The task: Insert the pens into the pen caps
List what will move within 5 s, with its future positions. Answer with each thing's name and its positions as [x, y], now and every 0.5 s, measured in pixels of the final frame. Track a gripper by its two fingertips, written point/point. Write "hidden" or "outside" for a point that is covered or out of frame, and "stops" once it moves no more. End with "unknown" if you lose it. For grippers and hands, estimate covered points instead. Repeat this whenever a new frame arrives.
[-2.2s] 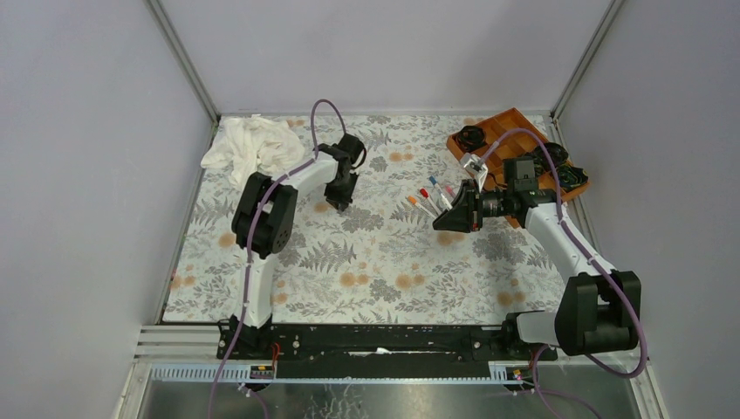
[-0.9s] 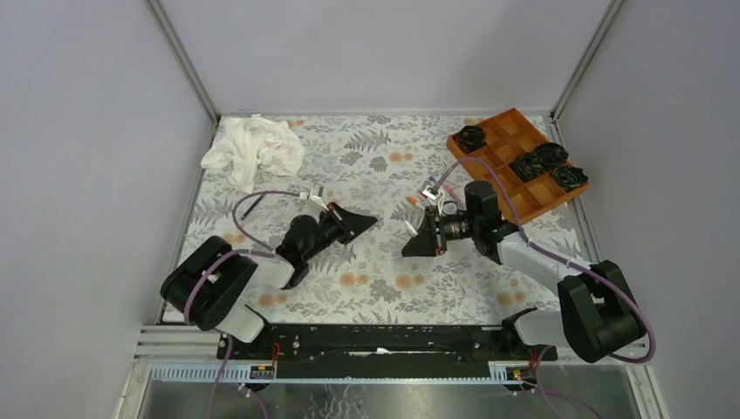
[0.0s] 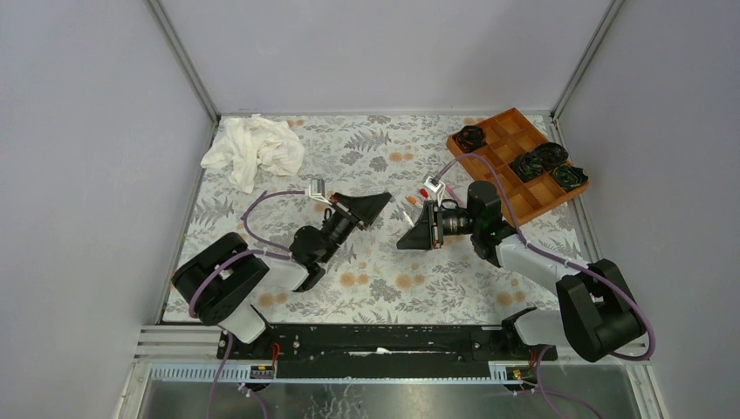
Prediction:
pale pink pen cap: [393, 198] [398, 201] [400, 205] [401, 206] [402, 206] [404, 208] [407, 210] stops
robot's left gripper: [388, 191]/[388, 191] [394, 194]/[394, 194] [397, 198]/[397, 198] [398, 200]/[398, 200] [399, 200]/[399, 200] [403, 204]/[403, 204] [406, 202]/[406, 202] [409, 205]/[409, 205] [409, 208]/[409, 208] [405, 217]/[409, 217] [395, 211]/[406, 221]

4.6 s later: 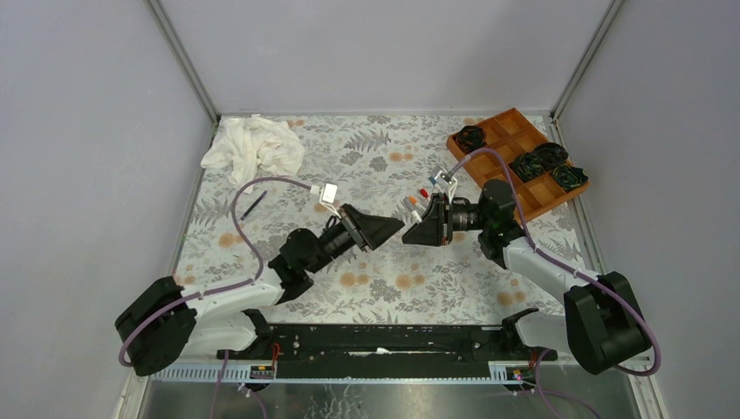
white pen: [417, 219] [421, 225] [422, 228] [423, 231] [423, 229] [426, 230] [429, 233] [432, 239] [435, 238] [438, 226] [442, 213]
robot's left gripper: [399, 220]/[404, 221] [402, 207]/[413, 218] [418, 201]/[422, 206] [424, 206]/[424, 206] [424, 204]/[424, 204] [426, 208]/[426, 208] [430, 214]/[430, 214] [441, 221]/[441, 221] [434, 234]/[434, 234] [435, 222]/[435, 222] [426, 230]/[439, 230]
robot's right gripper: [403, 239]/[402, 237] [406, 245]/[405, 243] [406, 247]/[406, 245] [408, 250]/[407, 248] [407, 245]/[407, 243] [411, 249]/[410, 247] [413, 253]/[413, 251] [418, 259]/[417, 258] [419, 261]/[418, 260] [417, 251]/[417, 249] [414, 244]/[413, 243]

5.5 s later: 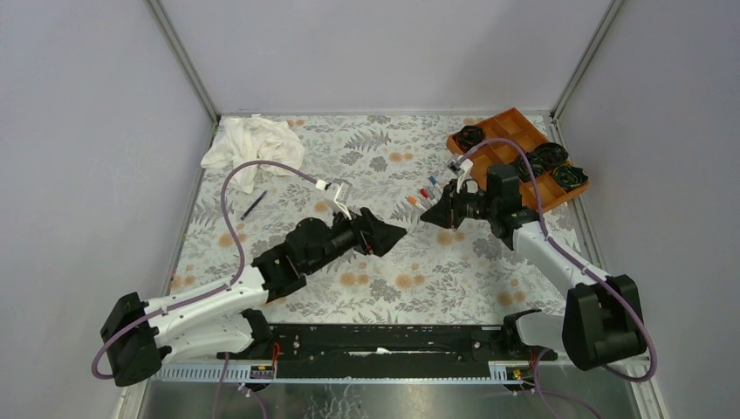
dark purple pen: [253, 206] [253, 206] [253, 206] [253, 206] hidden [253, 206] [253, 206] [254, 207] [256, 207] [269, 212] [320, 224]
robot's left gripper: [386, 224]/[406, 230] [353, 225]/[377, 231] [346, 229]/[370, 234] [328, 219]/[356, 218] [291, 202]/[317, 208] [253, 196]/[263, 199] [252, 197]/[259, 199] [254, 197]/[260, 199] [259, 199]/[259, 199] [269, 206]/[269, 206] [317, 210]/[317, 210]
robot's right gripper: [421, 216]/[422, 215] [441, 201]/[444, 200] [436, 200]/[441, 198] [429, 197]/[438, 186] [428, 219]/[433, 205] [428, 221]/[433, 207] [429, 221]/[434, 207] [430, 220]/[435, 206] [432, 219]/[437, 205] [433, 217]/[437, 202] [433, 229]/[435, 211]

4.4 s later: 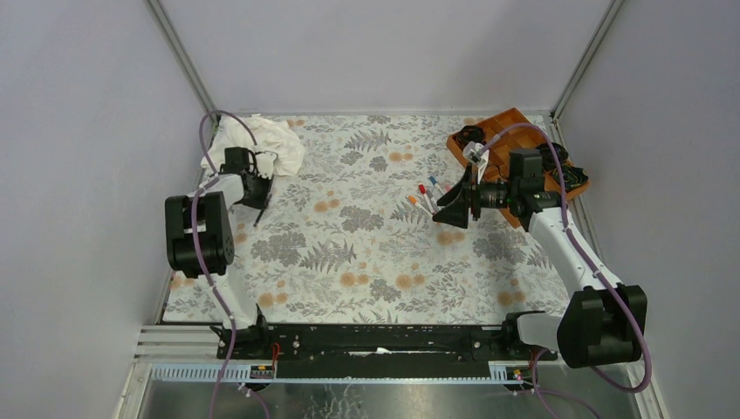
dark purple pen: [262, 211] [313, 222] [363, 241] [384, 252] [395, 256] [394, 257] [392, 258] [387, 234] [383, 214] stops
robot's left gripper: [266, 203]/[266, 203] [307, 207]/[307, 207] [372, 236]/[372, 236] [400, 245]/[400, 245] [406, 247]/[406, 247] [406, 246]/[406, 246] [386, 225]/[391, 232] [347, 214]/[357, 237] [367, 205]/[372, 218] [387, 205]/[387, 205] [376, 203]/[376, 203]
robot's right gripper: [433, 217]/[437, 202] [433, 225]/[436, 208] [428, 260]/[422, 230] [416, 256]/[402, 231] [412, 253]/[403, 239] [408, 247]/[406, 245] [405, 256]/[404, 254] [399, 247]/[398, 245] [391, 235]/[390, 234] [390, 235]/[389, 234] [392, 241]/[391, 230]

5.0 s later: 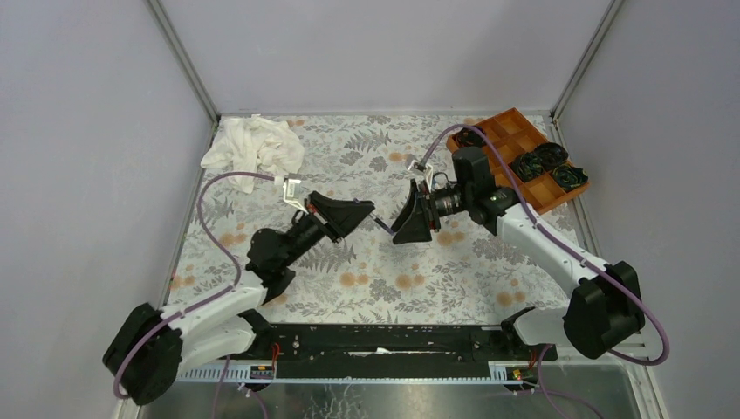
dark purple pen: [379, 220] [376, 227] [374, 234] hidden hidden hidden hidden hidden [419, 241] stops
robot's left gripper: [373, 203]/[373, 203] [363, 211]/[363, 211] [376, 214]/[376, 214] [406, 230]/[406, 230] [417, 243]/[417, 243] [419, 246]/[419, 246] [407, 232]/[411, 227] [372, 217]/[375, 228] [395, 219]/[398, 238] [408, 219]/[411, 231] [414, 220]/[414, 220]
robot's right gripper: [393, 240]/[391, 229] [400, 244]/[399, 228] [416, 244]/[404, 216] [411, 261]/[390, 242] [410, 273]/[393, 263] [401, 262]/[399, 261] [400, 266]/[397, 264] [404, 250]/[403, 248] stops

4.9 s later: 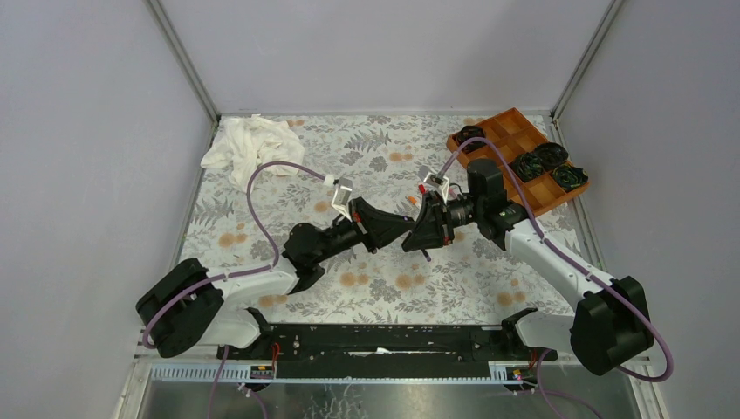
dark purple pen: [419, 242] [419, 239] [419, 237] [422, 231] [427, 225] [431, 222] [432, 221] [432, 221] [425, 229] [419, 236] [420, 233]
robot's left gripper: [414, 220]/[414, 220] [410, 220]/[410, 220] [408, 214]/[408, 214] [399, 210]/[405, 220] [336, 195]/[359, 196] [323, 231]/[339, 234] [323, 241]/[329, 243] [327, 245]/[327, 245] [353, 219]/[353, 219] [385, 203]/[385, 203] [390, 189]/[390, 189]
robot's right gripper: [403, 248]/[402, 246] [403, 250]/[401, 246] [402, 248]/[400, 244] [403, 247]/[403, 246] [414, 241]/[414, 240] [420, 238]/[420, 236] [421, 238]/[420, 237] [421, 238]/[421, 237] [417, 244]/[417, 243] [405, 248]/[405, 247] [404, 244]/[404, 243]

